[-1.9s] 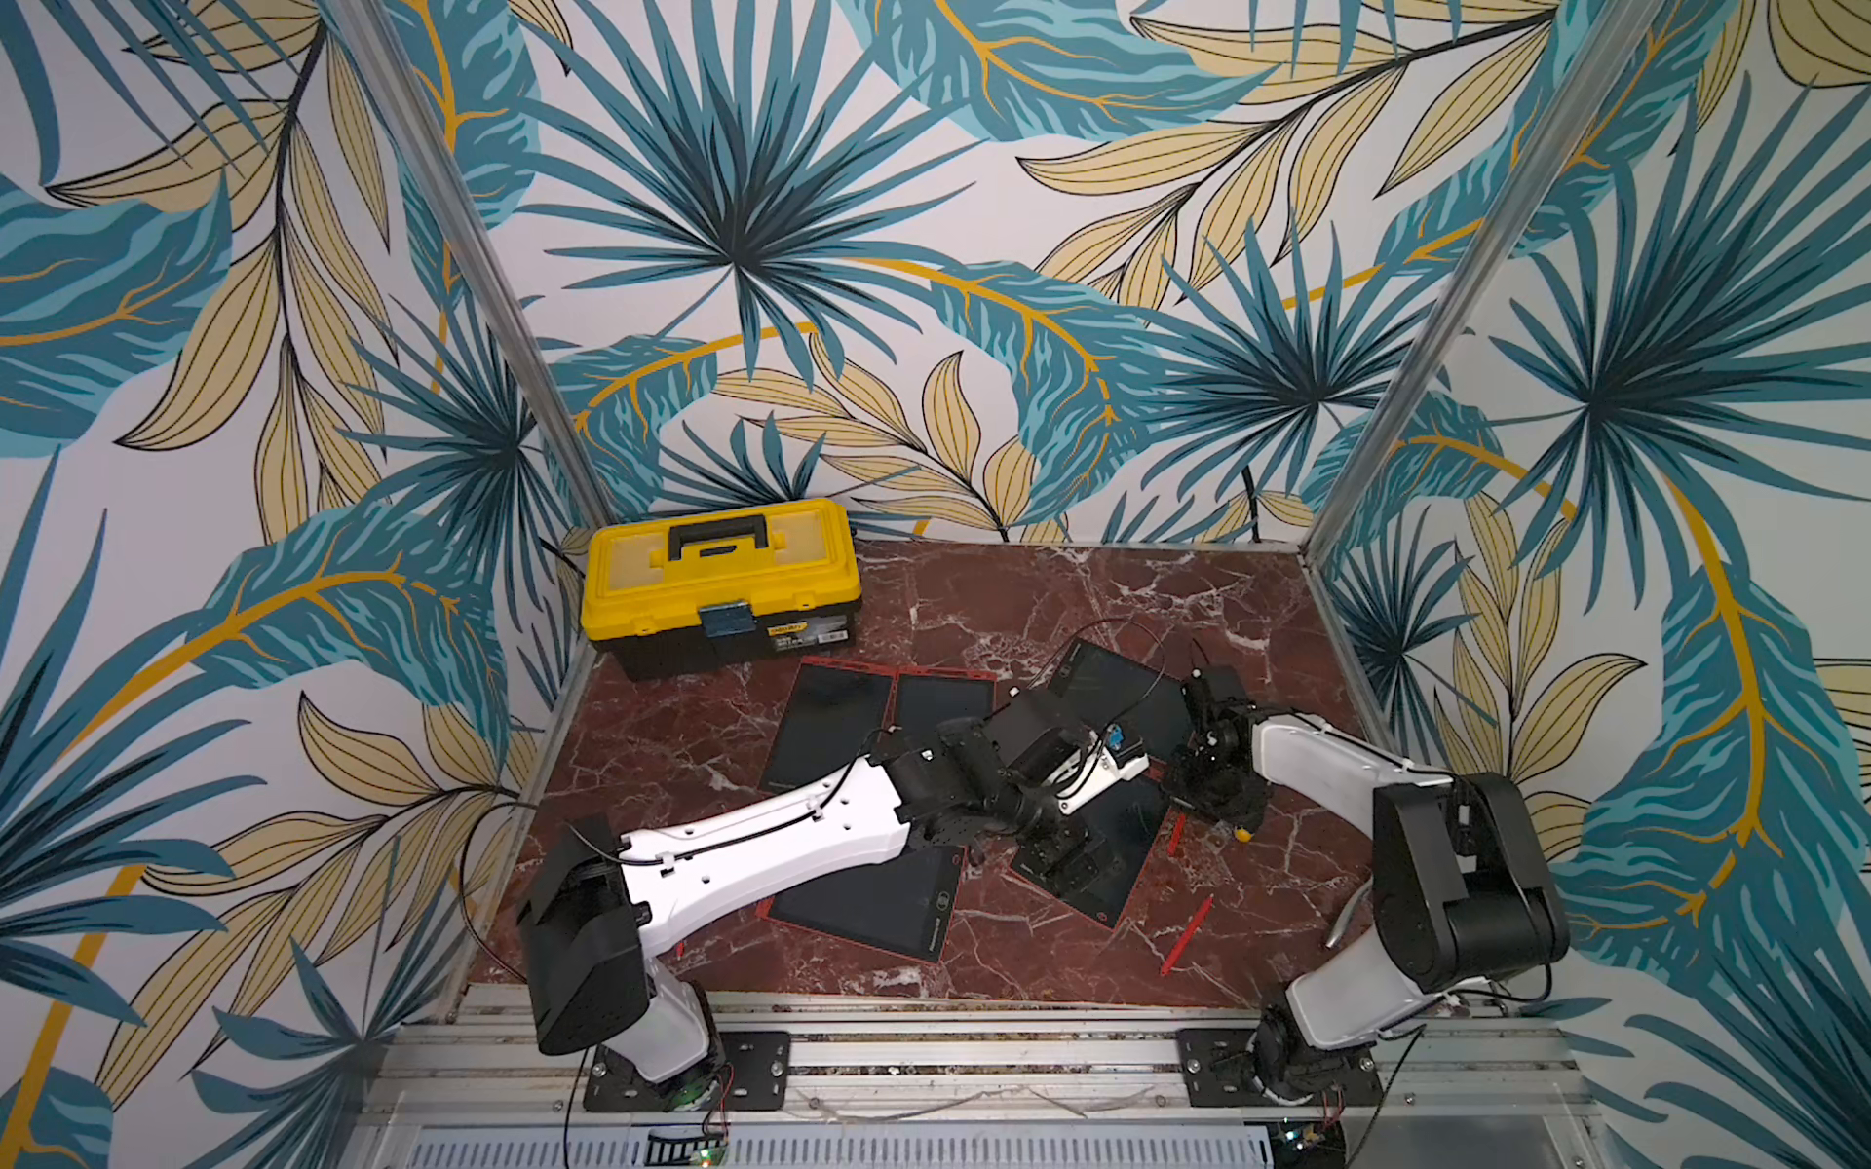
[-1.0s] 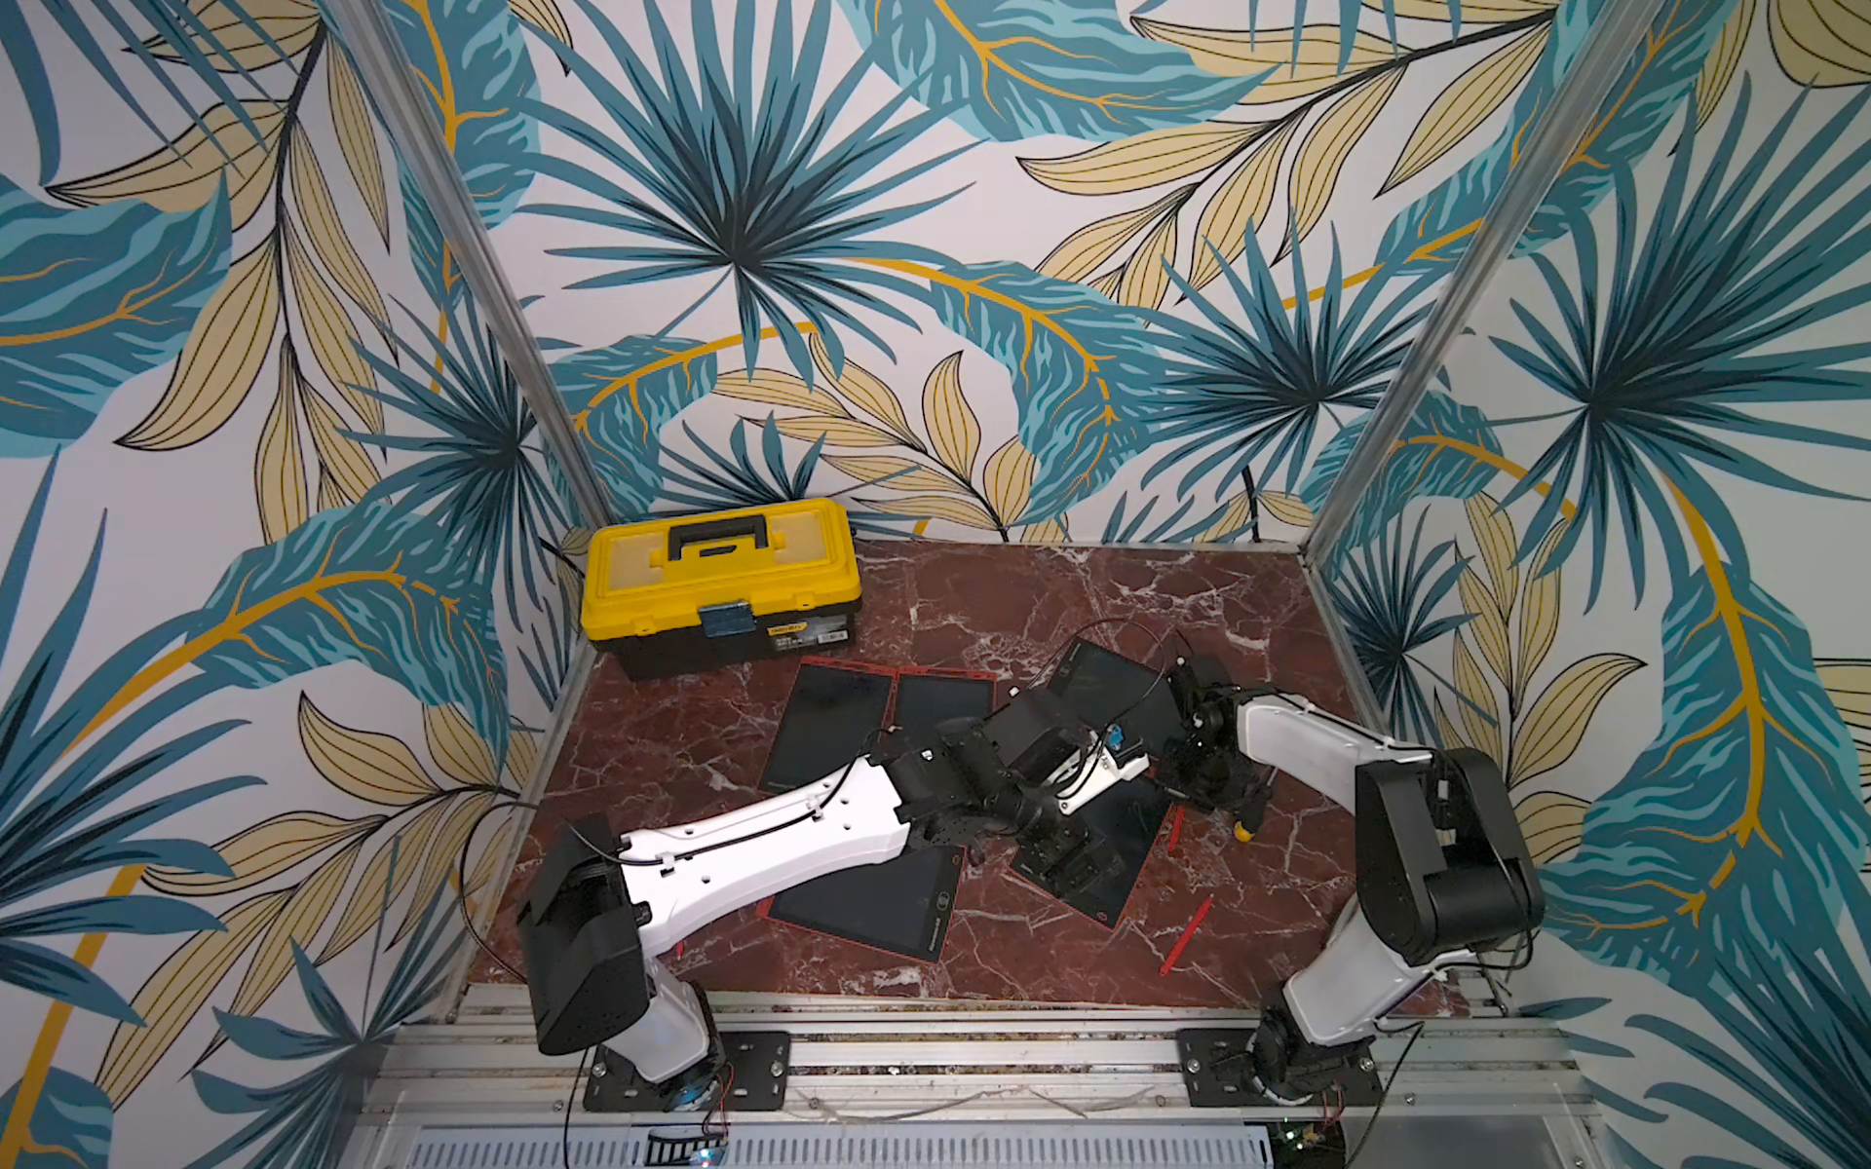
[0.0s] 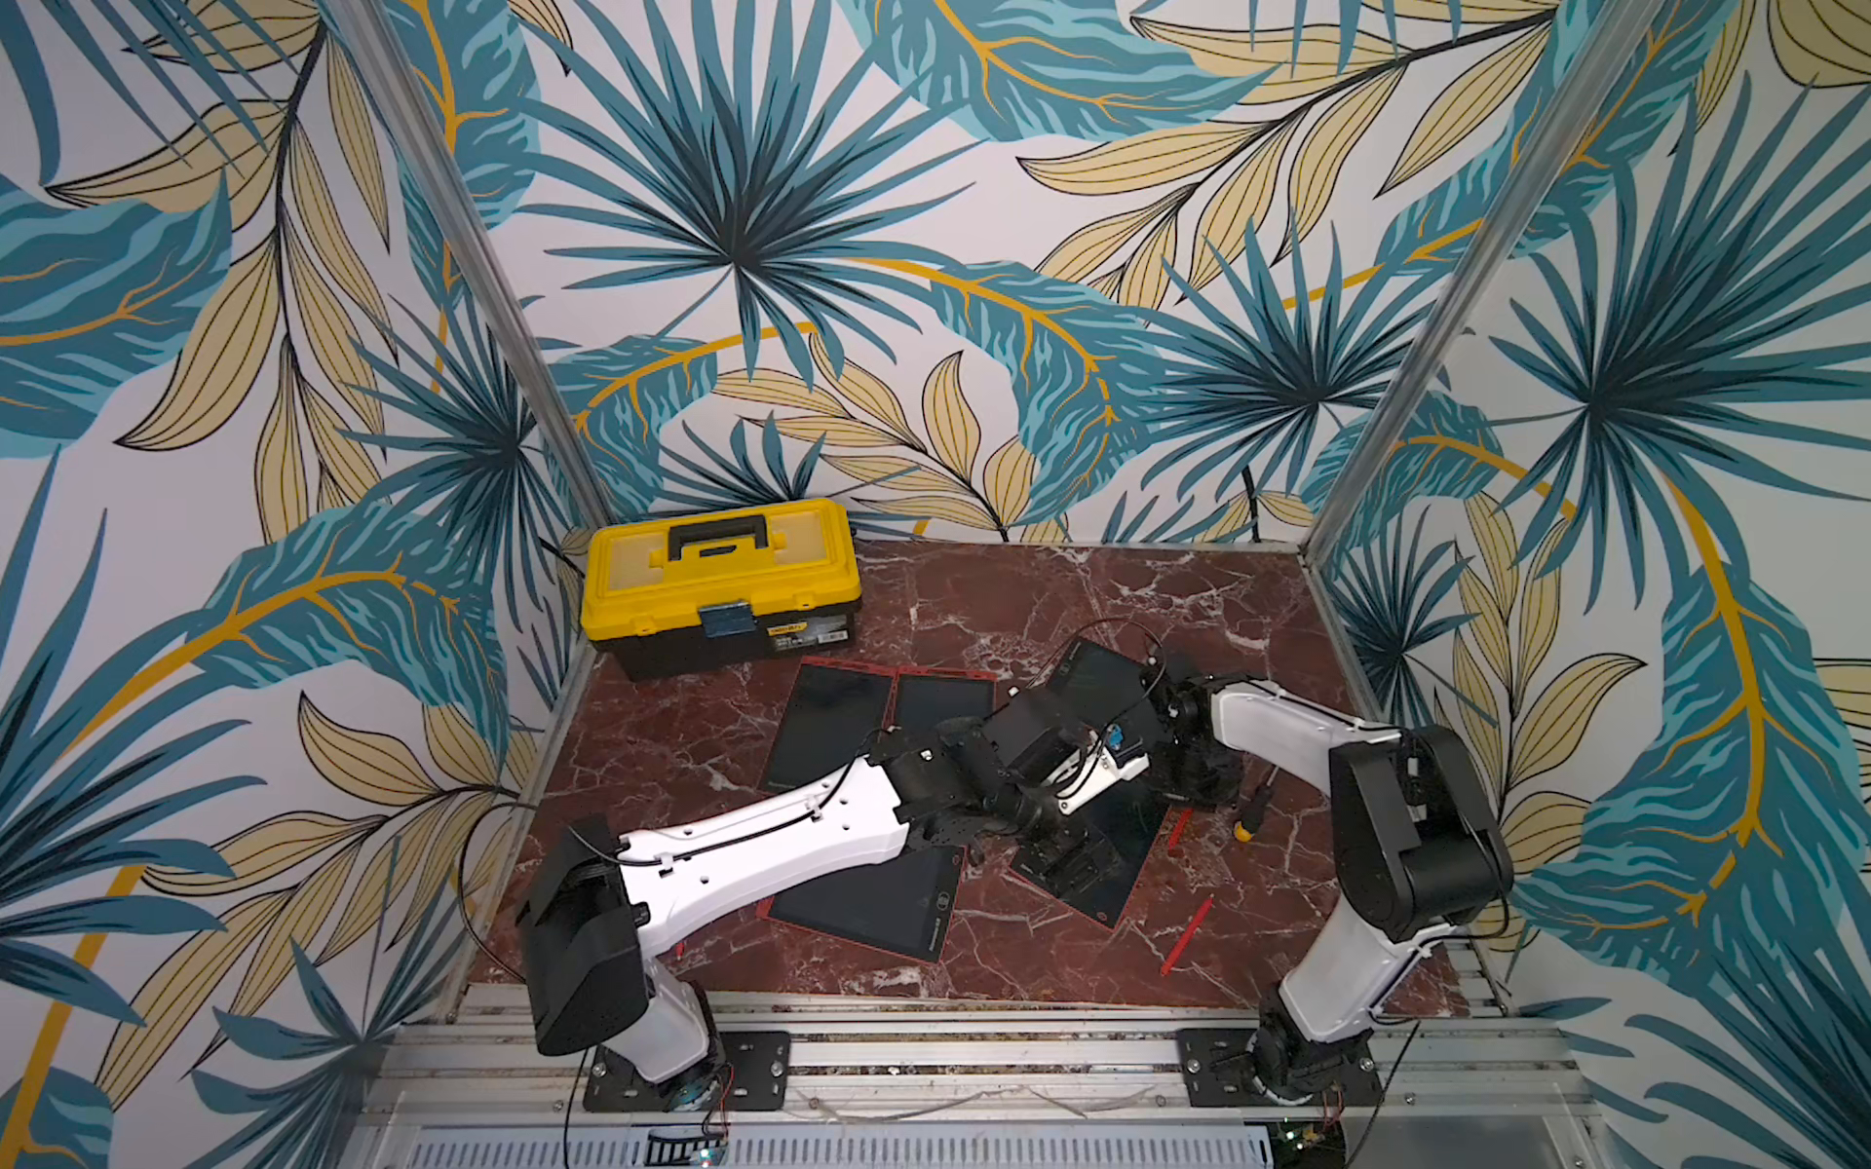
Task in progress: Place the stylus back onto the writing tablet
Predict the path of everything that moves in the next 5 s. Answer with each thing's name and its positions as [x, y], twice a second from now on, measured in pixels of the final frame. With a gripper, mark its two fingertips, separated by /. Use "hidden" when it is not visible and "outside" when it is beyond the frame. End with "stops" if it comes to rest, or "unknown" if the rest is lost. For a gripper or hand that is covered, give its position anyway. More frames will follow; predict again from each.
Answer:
black writing tablet with red rim: [1093, 836] [1093, 836] [1093, 836] [1092, 835] [1086, 832] [1079, 828] [1071, 824] [1062, 820] [1053, 814] stops
red stylus: [1175, 833] [1181, 835] [1171, 846] [1153, 861] [1145, 869] [1138, 874] [1134, 874] hidden hidden hidden hidden
right gripper: [1169, 795]/[1190, 810] [1172, 799]/[1194, 814] [1164, 815]/[1186, 829] [1150, 836]/[1170, 851] [1140, 852]/[1161, 869] [1132, 861]/[1153, 879] [1127, 858]/[1148, 876] [1122, 852]/[1142, 869] [1117, 844]/[1138, 862] stops

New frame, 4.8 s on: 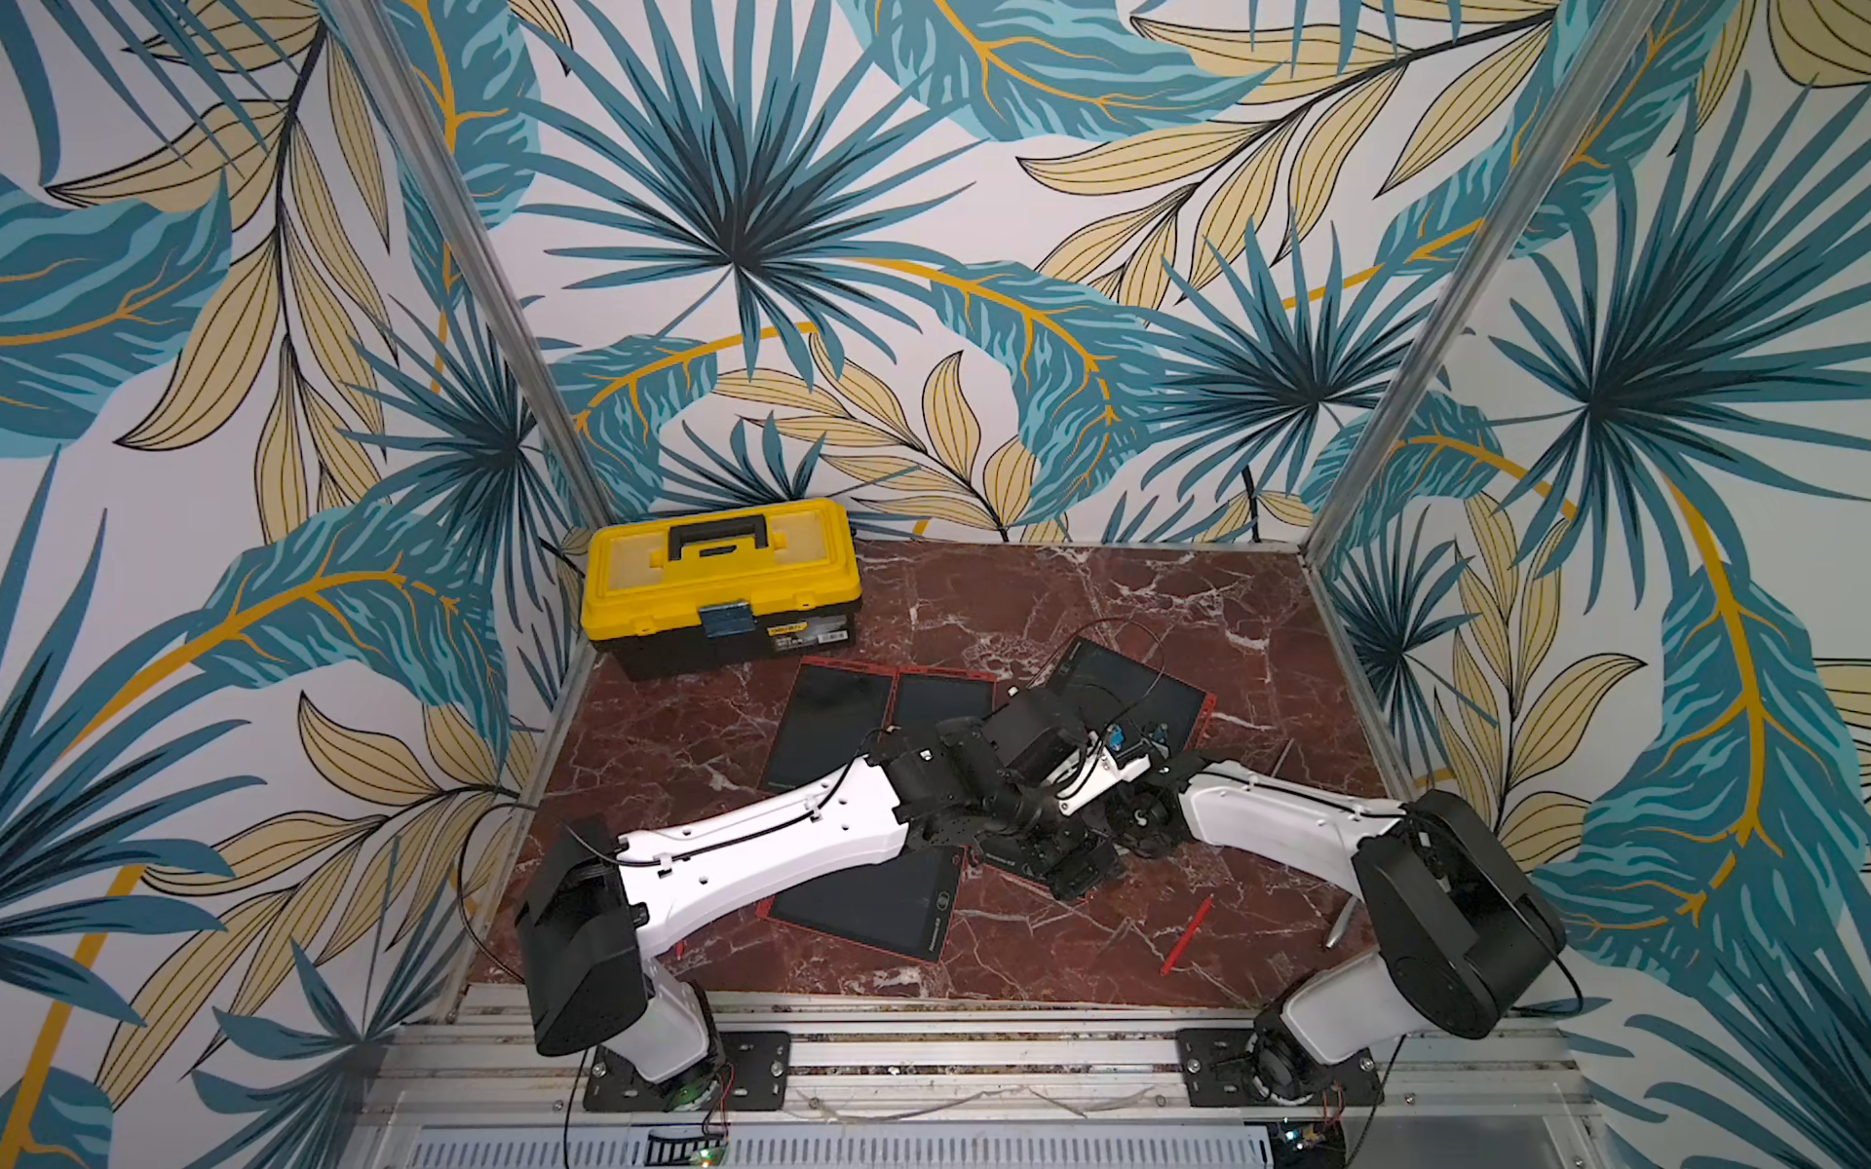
red stylus: hidden hidden hidden hidden hidden [1128, 868] [1126, 862] [1137, 865] [1160, 876] [1176, 886] [1179, 886]
left gripper: [1064, 894]/[1114, 859] [1064, 894]/[1114, 859] [1064, 894]/[1114, 859] [1064, 894]/[1114, 859] [1064, 892]/[1114, 857] [1032, 862]/[1073, 833] [1020, 865]/[1049, 833] [1014, 845]/[1047, 812] [1026, 795]/[1062, 774] [1044, 765]/[1079, 750] [1030, 747]/[1070, 734]
right gripper: [1111, 836]/[1131, 853] [1109, 833]/[1129, 851] [1106, 831]/[1127, 848] [1105, 830]/[1126, 848] [1107, 835]/[1128, 852] [1114, 850]/[1134, 868] [1114, 848]/[1126, 868] [1131, 848]/[1140, 871] [1151, 857]/[1161, 881] [1162, 865]/[1173, 888] [1164, 866]/[1176, 889]

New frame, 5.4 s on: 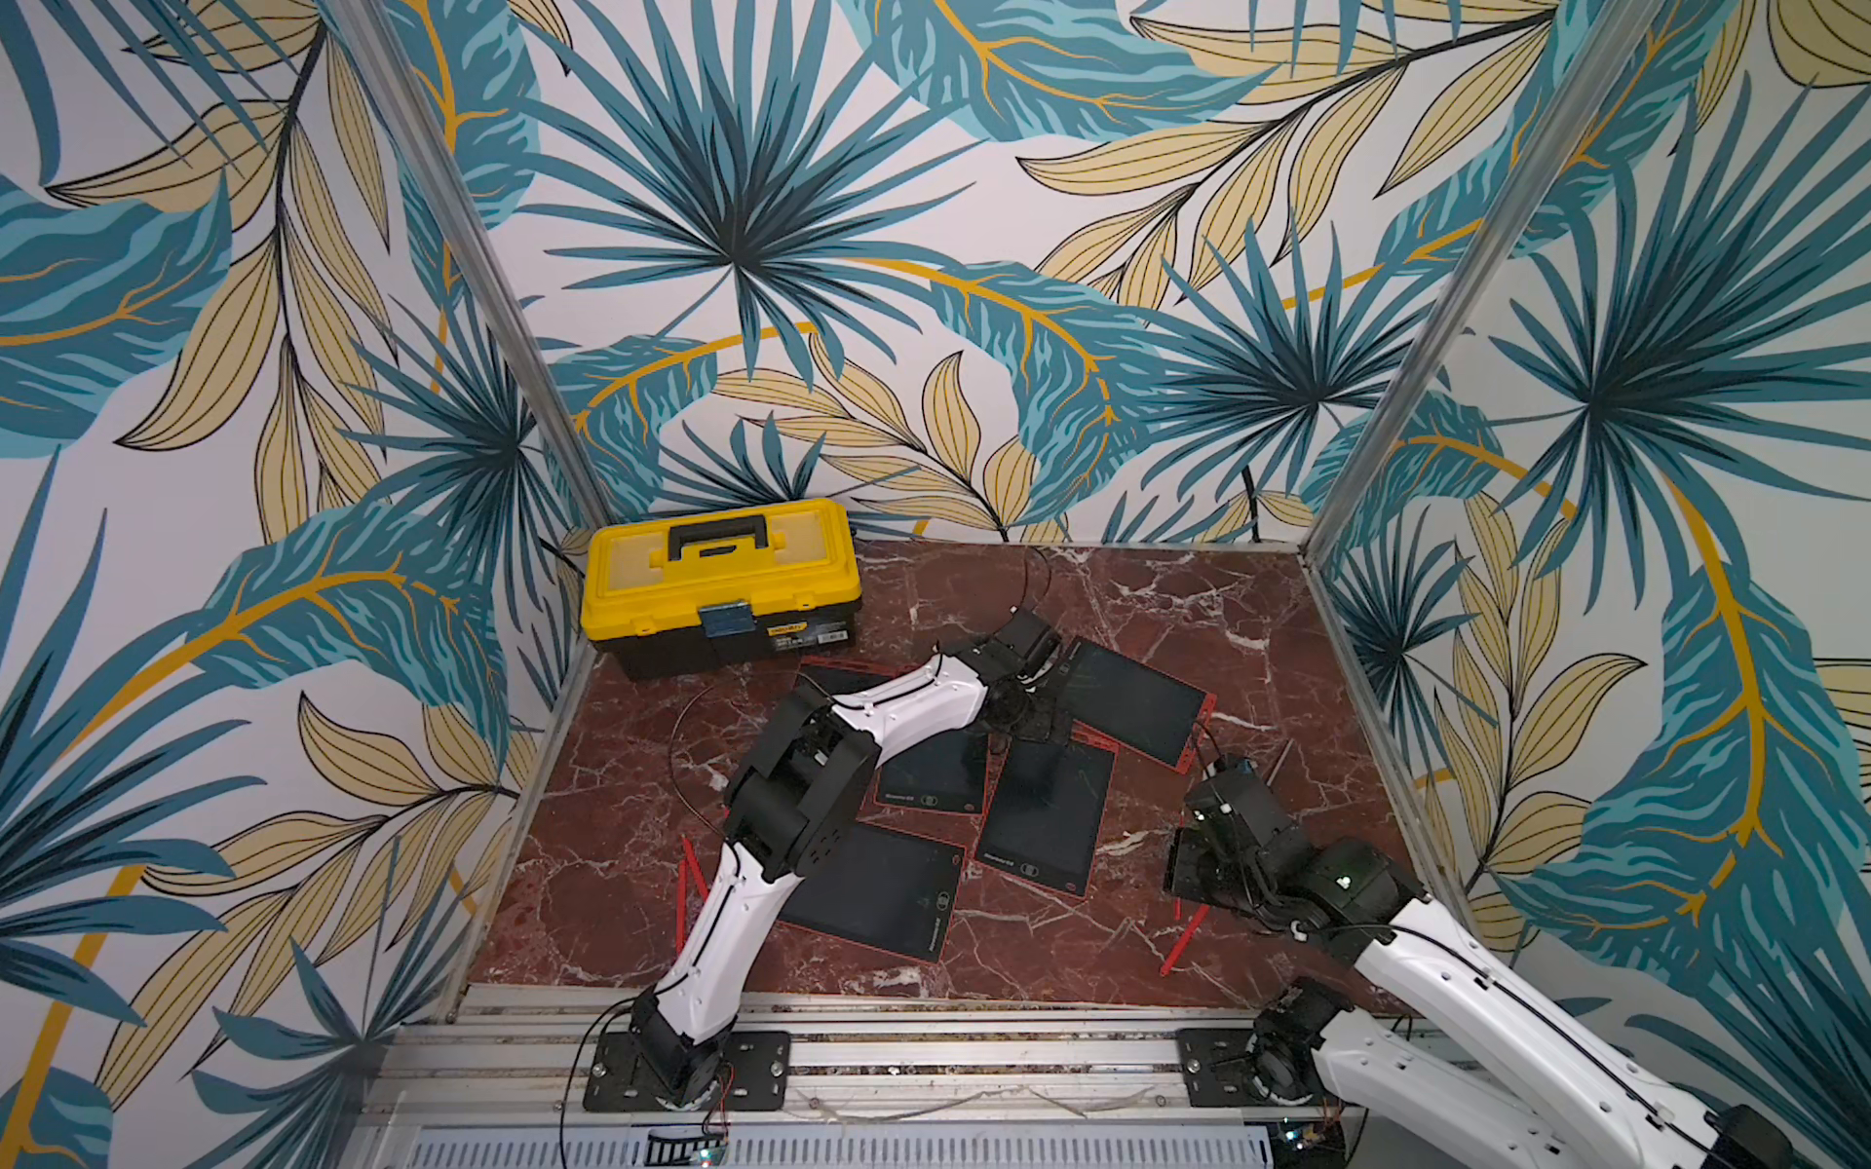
black writing tablet with red rim: [1047, 810] [1052, 812] [1073, 827] [1083, 838] [1090, 844] [1090, 842] [1090, 840] [1088, 832] [1084, 820] [1079, 807] [1077, 805]
left gripper: [1026, 736]/[1064, 728] [1052, 739]/[1088, 725] [1090, 769]/[1120, 748] [1080, 809]/[1104, 780] [1080, 852]/[1099, 815] [1101, 900]/[1114, 859] [1122, 948]/[1130, 903] [1121, 950]/[1128, 906] [1100, 913]/[1111, 874] [1080, 876]/[1095, 841] [1064, 854]/[1084, 821]

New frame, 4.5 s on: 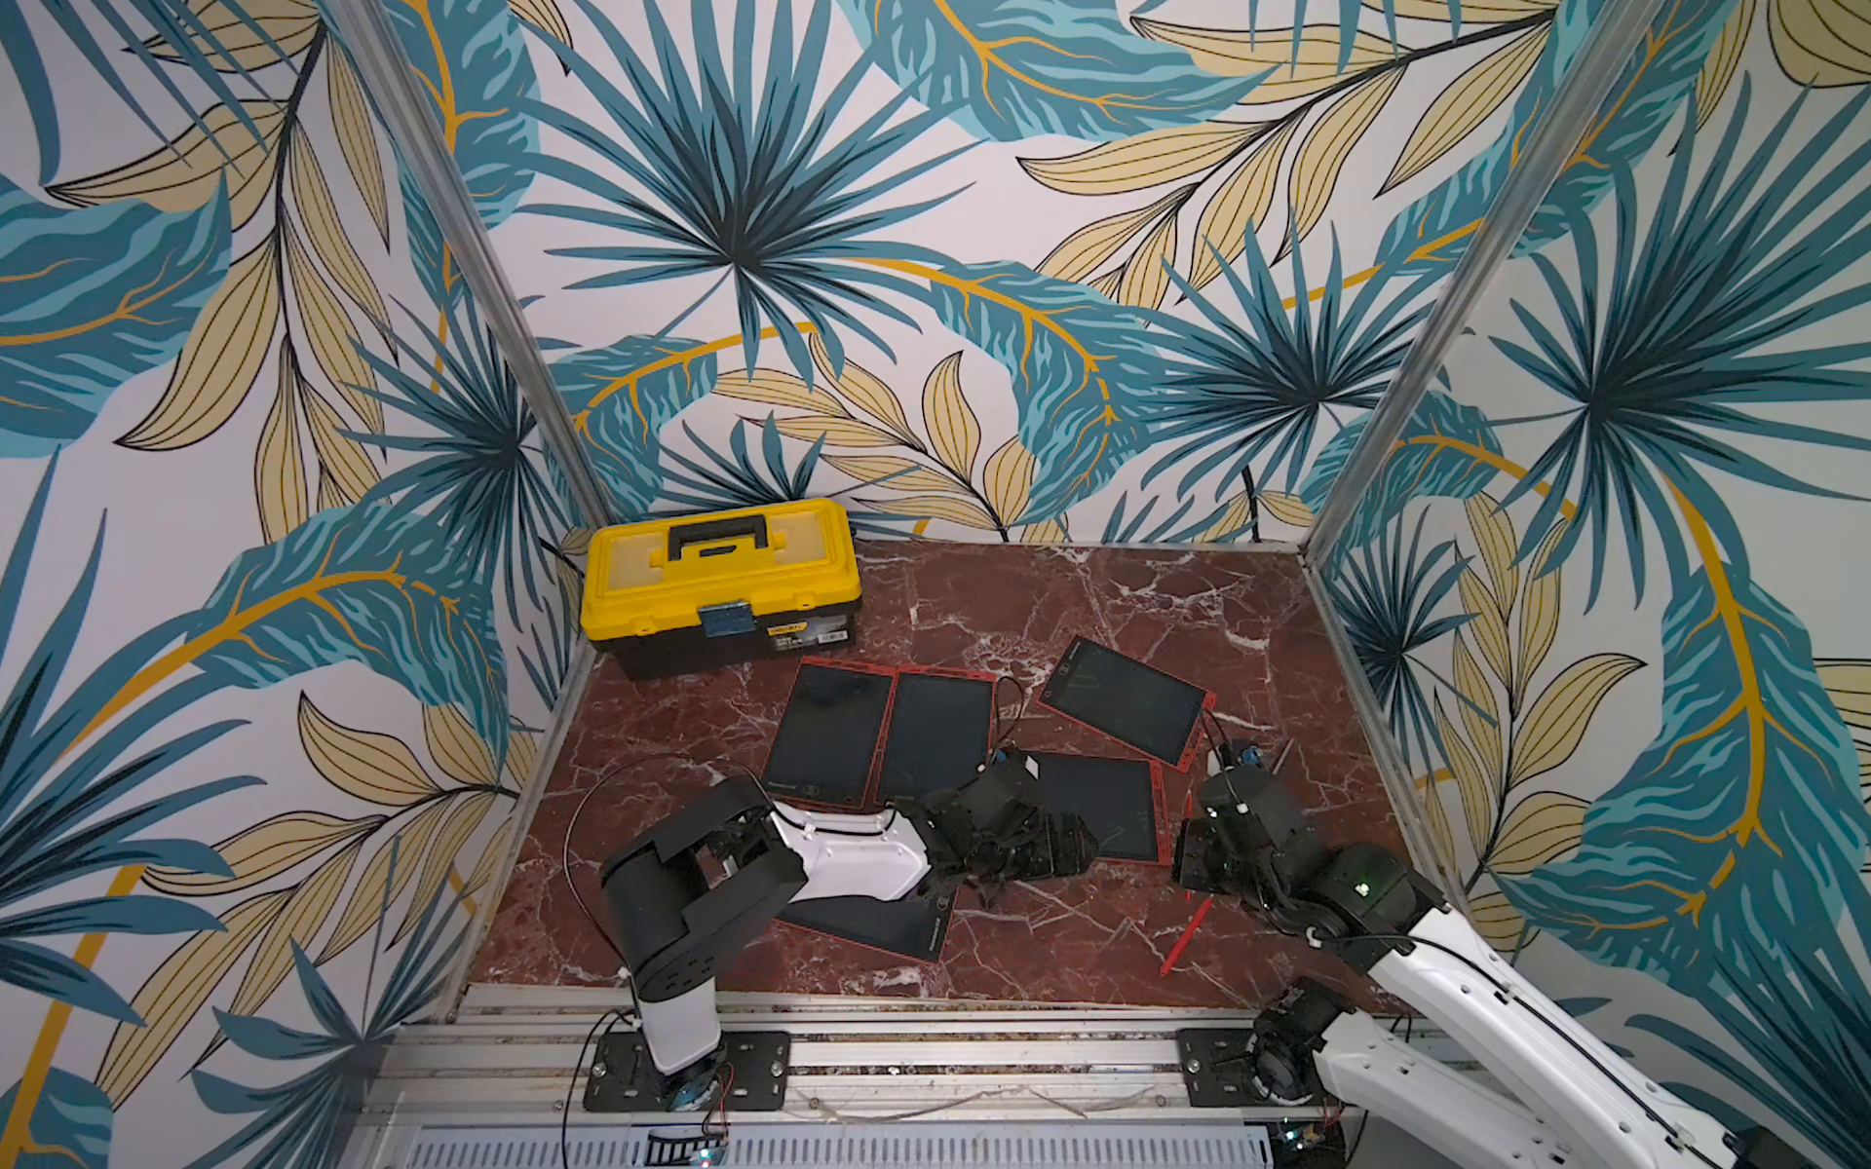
left gripper: [1079, 874]/[1093, 839] [1063, 852]/[1084, 819] [1048, 831]/[1074, 800] [1032, 810]/[1064, 780] [1037, 806]/[1069, 775] stops
right gripper: [1175, 859]/[1184, 883] [1167, 845]/[1177, 866] [1160, 830]/[1170, 849] [1152, 815]/[1164, 833] [1153, 806]/[1166, 823] [1154, 796]/[1168, 813] stops

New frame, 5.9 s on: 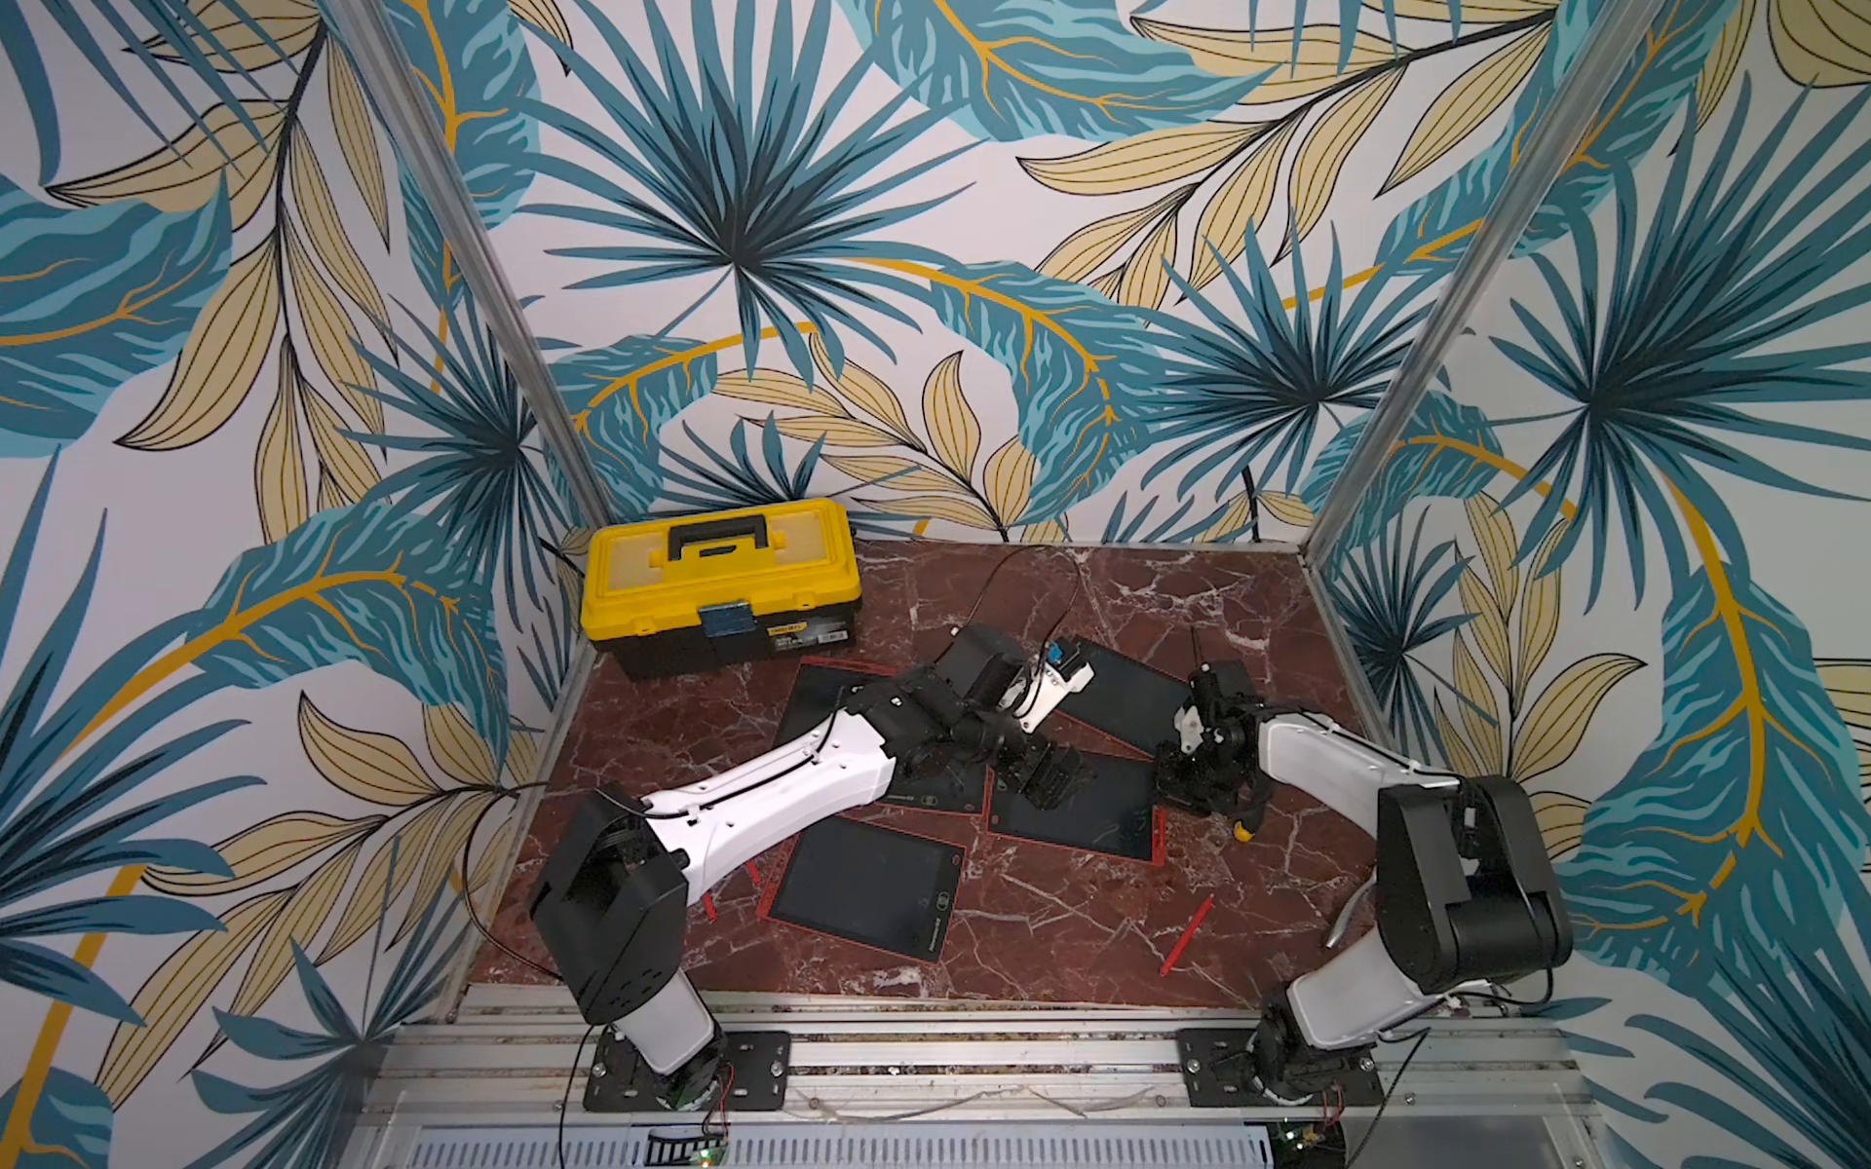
red stylus: [1158, 833] [1158, 833] [1158, 833] [1161, 836] [1163, 838] [1161, 833] [1161, 833] [1149, 830] [1119, 798] [1084, 789] [1071, 792]
left gripper: [1049, 807]/[1082, 774] [1049, 807]/[1082, 774] [1049, 807]/[1082, 774] [1049, 807]/[1082, 775] [1050, 808]/[1082, 776] [1052, 803]/[1082, 771] [1049, 812]/[1082, 780] [1049, 810]/[1082, 777] [1054, 784]/[1077, 752] [1066, 767]/[1084, 740] [1070, 752]/[1082, 731]
right gripper: [1149, 789]/[1166, 807] [1149, 789]/[1166, 807] [1149, 789]/[1166, 807] [1155, 796]/[1170, 813] [1155, 797]/[1172, 814] [1155, 792]/[1169, 810] [1155, 792]/[1169, 810] [1146, 792]/[1161, 810] [1118, 767]/[1124, 782] [1084, 757]/[1087, 772] [1071, 765]/[1074, 780]

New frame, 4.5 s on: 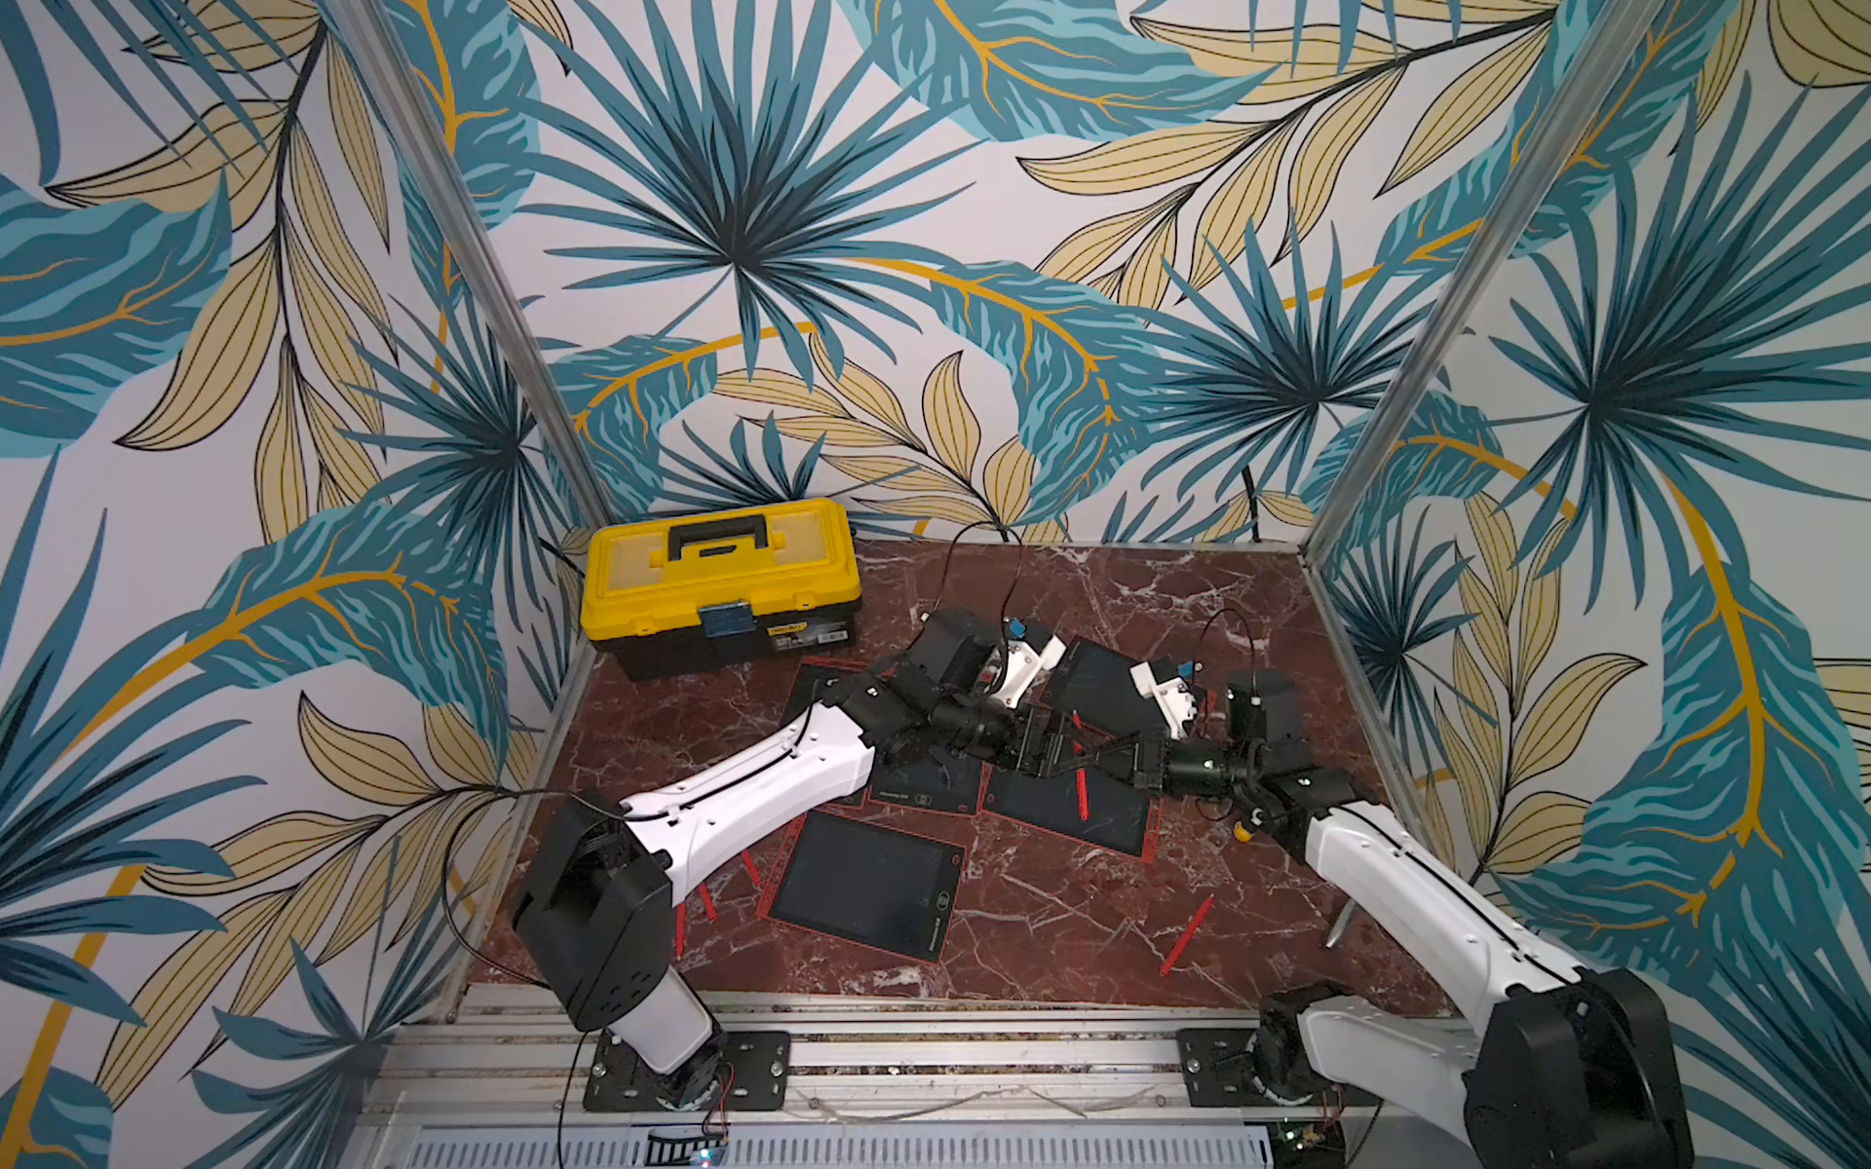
red stylus: [1082, 789] [1070, 792] [1066, 792] [1056, 790] [1043, 785] [1038, 779] [1048, 793] [1057, 802] [1061, 803] [1068, 810] [1097, 820]
left gripper: [1067, 766]/[1085, 739] [1070, 751]/[1082, 731] [1063, 745]/[1073, 724] [1059, 742]/[1068, 722] [1047, 742]/[1055, 722] [1035, 738]/[1044, 718] [1049, 756]/[1060, 732] [1062, 769]/[1074, 743] stops
right gripper: [1082, 757]/[1085, 772] [1070, 766]/[1073, 780] [1068, 768]/[1071, 782] [1067, 769]/[1072, 785] [1071, 773]/[1075, 790] [1067, 778]/[1070, 796] [1054, 776]/[1057, 794] [1050, 772]/[1053, 790] [1052, 774]/[1055, 792] [1061, 781]/[1064, 798] [1091, 789]/[1096, 809]

